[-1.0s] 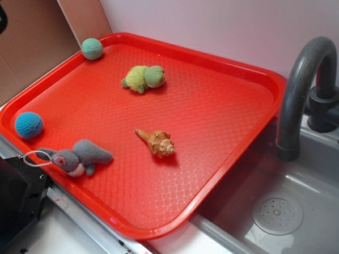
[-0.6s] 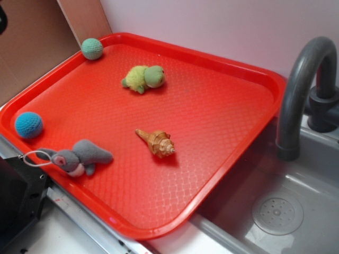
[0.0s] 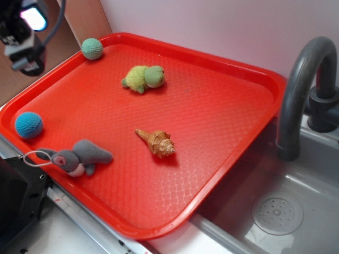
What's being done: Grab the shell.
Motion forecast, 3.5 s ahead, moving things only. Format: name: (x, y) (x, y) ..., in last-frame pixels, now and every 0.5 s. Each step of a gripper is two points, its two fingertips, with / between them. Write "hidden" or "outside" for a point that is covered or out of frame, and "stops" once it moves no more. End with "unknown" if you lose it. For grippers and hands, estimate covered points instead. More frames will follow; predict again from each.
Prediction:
brown spiral seashell: (157, 143) (157, 143) (157, 143) (158, 143) (161, 141) (163, 142) (133, 114) (65, 42)
robot's right gripper: (49, 25)/(48, 58) (123, 54)/(99, 90) (160, 91)/(123, 119) (182, 126)/(144, 152) (195, 141)/(160, 167) (194, 152)/(168, 172) (172, 108)/(151, 130) (95, 17)/(90, 38)

